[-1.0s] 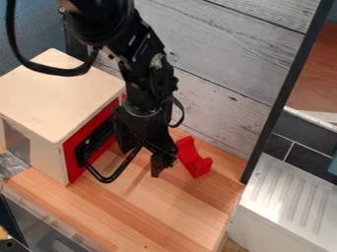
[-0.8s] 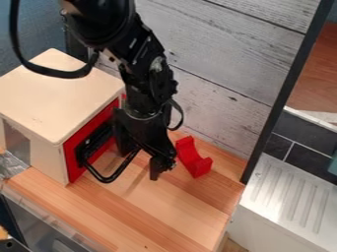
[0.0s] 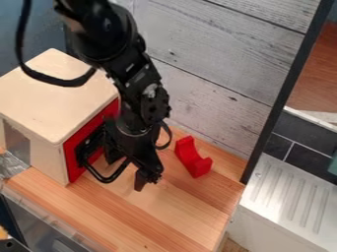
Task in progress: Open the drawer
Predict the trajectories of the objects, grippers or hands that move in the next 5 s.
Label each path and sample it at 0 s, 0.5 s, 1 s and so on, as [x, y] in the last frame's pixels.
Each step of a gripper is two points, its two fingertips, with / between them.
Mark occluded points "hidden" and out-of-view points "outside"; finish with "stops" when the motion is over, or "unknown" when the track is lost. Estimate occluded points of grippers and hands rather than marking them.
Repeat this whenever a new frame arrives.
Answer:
wooden drawer with red front: [71, 125] [71, 125] [71, 125] [85, 133] [96, 139] [104, 143] [113, 148] [118, 151] [124, 155] [127, 157] [128, 158]
black robot gripper: [111, 164]/[138, 190] [109, 166]/[137, 191] [117, 174]/[129, 183] [136, 189]/[143, 194] [148, 195]/[156, 200] [159, 198]/[167, 203] [170, 200]/[178, 205] [176, 205]/[184, 210] [182, 210]/[191, 215] [184, 215]/[194, 221] [182, 220]/[194, 227]

